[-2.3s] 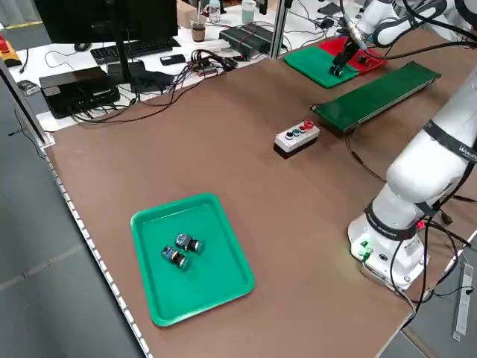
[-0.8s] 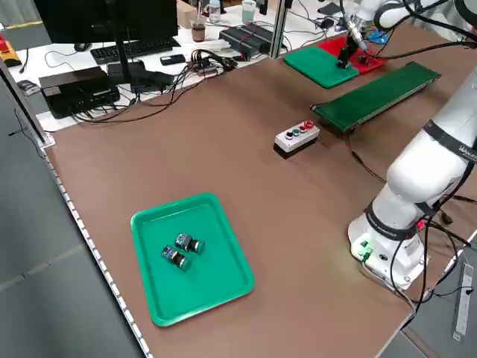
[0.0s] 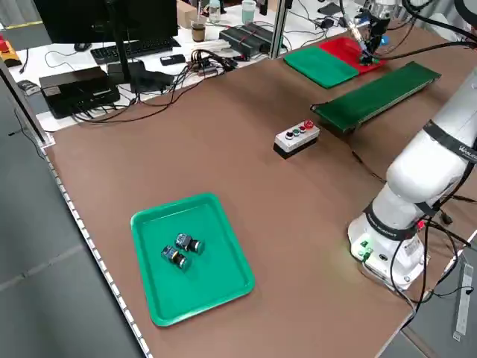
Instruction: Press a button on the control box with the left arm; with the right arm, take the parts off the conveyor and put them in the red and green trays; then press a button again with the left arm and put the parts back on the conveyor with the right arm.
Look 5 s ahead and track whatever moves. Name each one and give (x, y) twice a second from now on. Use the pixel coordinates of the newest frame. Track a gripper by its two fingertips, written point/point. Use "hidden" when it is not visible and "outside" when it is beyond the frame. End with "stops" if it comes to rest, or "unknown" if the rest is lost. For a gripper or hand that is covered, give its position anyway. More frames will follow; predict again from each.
green push-button part: (367, 60) (371, 73) (374, 75) (376, 78) (376, 83) (376, 86) (376, 88) stops
black two-finger gripper: (363, 61)/(367, 58) (368, 74)/(372, 71) (371, 77)/(375, 73) (372, 79)/(376, 75) (372, 85)/(376, 81) (372, 87)/(376, 84) (371, 90)/(376, 85) (371, 92)/(376, 87) (371, 67)/(376, 63) (368, 53)/(374, 50) (364, 46)/(369, 43)

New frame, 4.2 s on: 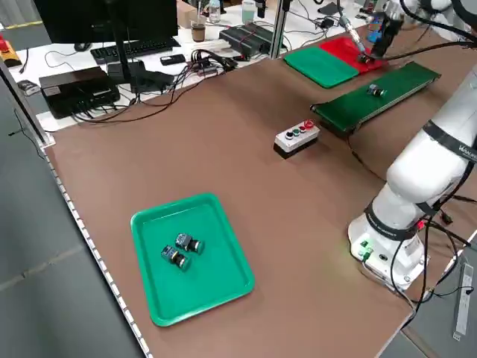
red push-button part: (364, 60) (364, 60) (364, 60) (364, 60) (364, 60) (364, 60) (364, 60) (365, 58) (371, 49) (384, 42) (404, 47)
black two-finger gripper: (370, 57)/(376, 54) (366, 50)/(372, 47) (362, 43)/(368, 40) (361, 45)/(366, 42) (360, 53)/(365, 50) (360, 60)/(365, 57) (361, 60)/(364, 57) (362, 59)/(366, 56) (368, 50)/(372, 47) (381, 43)/(385, 40) (401, 48)/(404, 45)

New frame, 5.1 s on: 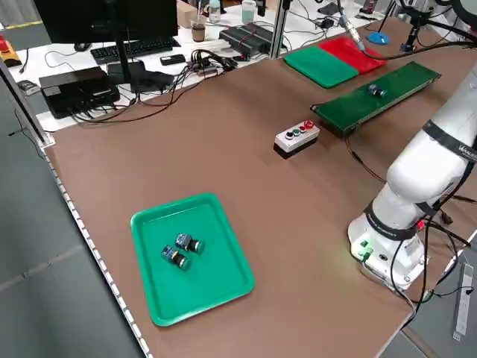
red push-button part: (408, 48) (411, 53) (414, 57) (413, 60) (412, 63) stops
black two-finger gripper: (405, 49)/(408, 46) (408, 54)/(412, 51) (411, 58)/(415, 55) (410, 61)/(414, 58) (409, 65)/(413, 61) (408, 62)/(412, 59) (405, 39)/(410, 35) outside outside outside outside

